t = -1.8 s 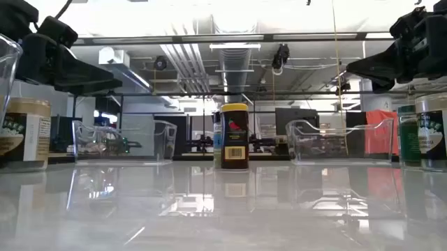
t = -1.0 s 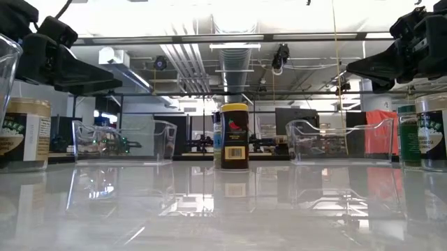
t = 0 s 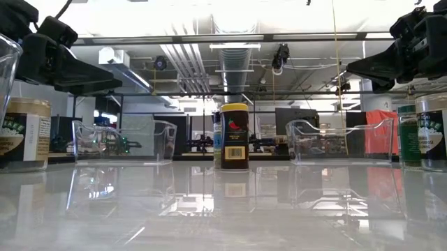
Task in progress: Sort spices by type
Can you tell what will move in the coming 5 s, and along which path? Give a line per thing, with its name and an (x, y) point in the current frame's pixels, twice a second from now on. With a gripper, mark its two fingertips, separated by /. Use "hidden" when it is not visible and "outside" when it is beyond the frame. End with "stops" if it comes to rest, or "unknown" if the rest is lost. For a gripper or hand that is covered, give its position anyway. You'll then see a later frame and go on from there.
robot's right gripper: (348, 77)/(348, 77) (346, 71)/(346, 72) (343, 54)/(343, 54) (359, 60)/(366, 70) (385, 84)/(394, 87) (401, 107)/(401, 109) (406, 121)/(407, 120) (390, 123)/(398, 119) (404, 113)/(411, 114) (402, 125)/(416, 119) (405, 124)/(425, 120)

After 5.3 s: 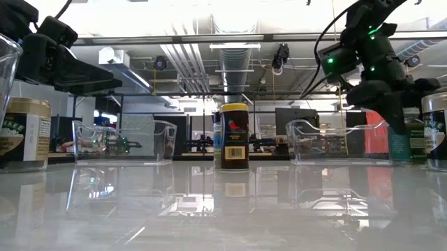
green-labeled glass spice jar: (408, 137) (403, 137) (402, 136) (391, 129) (380, 122) (369, 118) (359, 123) (350, 129) (329, 134) (332, 136) (332, 139)
robot's right gripper: (404, 132)/(421, 129) (394, 133)/(415, 131) (391, 128)/(405, 127) (344, 82)/(357, 83) (364, 103)/(379, 102) (366, 115)/(381, 113) (365, 127)/(381, 125) (345, 127)/(360, 127) (321, 135)/(336, 135) (325, 135)/(340, 135) (324, 135)/(341, 135)

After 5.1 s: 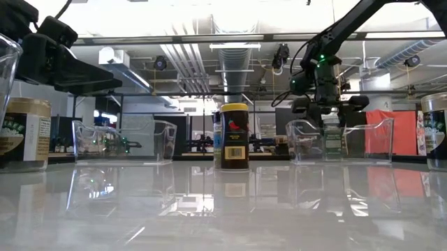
dark seasoning jar with yellow lid: (235, 137) (235, 137) (235, 137) (235, 137) (235, 137) (235, 137) (235, 137) (235, 137) (235, 137) (226, 136) (214, 135)
robot's left gripper: (121, 83)/(112, 77) (121, 83)/(112, 77) (121, 83)/(112, 77) (122, 80)/(113, 74) (123, 58)/(116, 31) (122, 24)/outside (137, 14)/outside (140, 36)/(142, 12) (139, 51)/(143, 29) (141, 46)/(143, 22) (142, 49)/(145, 26)
robot's right gripper: (324, 135)/(341, 135) (321, 134)/(344, 133) (311, 113)/(336, 114) (298, 81)/(322, 86) (248, 52)/(268, 69) (245, 58)/(264, 73) (248, 41)/(267, 59) (255, 75)/(270, 83) (259, 120)/(278, 117) (248, 114)/(269, 120) (222, 101)/(246, 114)

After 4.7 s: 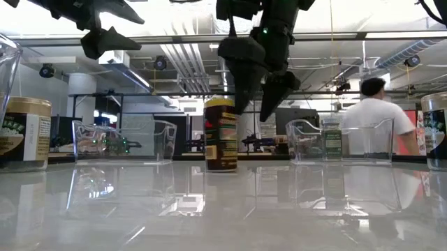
dark seasoning jar with yellow lid: (221, 135) (210, 135) (210, 135) (210, 135) (210, 135) (210, 135) (221, 100) (272, 29) hidden hidden hidden
robot's left gripper: (141, 47)/(144, 24) (142, 49)/(145, 27) (142, 49)/(145, 27) (142, 51)/(146, 29) (142, 52)/(146, 29) (142, 52)/(146, 29) (143, 52)/(146, 31) (142, 54)/(145, 34) (143, 53)/(147, 31) (146, 50)/(150, 27) (150, 55)/(155, 33)
robot's right gripper: (239, 109)/(260, 118) (224, 98)/(245, 113) (216, 84)/(227, 99) (207, 98)/(217, 109) (205, 113)/(214, 122) (205, 113)/(212, 120) (207, 81)/(213, 91) outside outside outside outside

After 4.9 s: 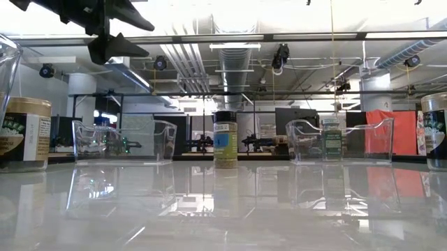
robot's left gripper: (149, 54)/(154, 31) (164, 43)/(169, 17) (179, 11)/outside (180, 9)/outside outside outside outside outside stops

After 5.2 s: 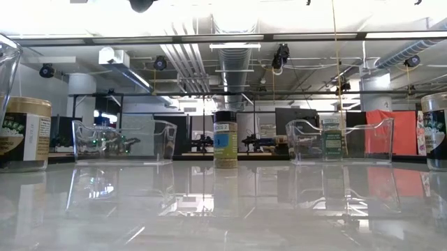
robot's left gripper: outside outside outside outside outside (196, 13)/outside (129, 45)/(134, 25) (79, 46)/(73, 26) (51, 20)/outside outside outside

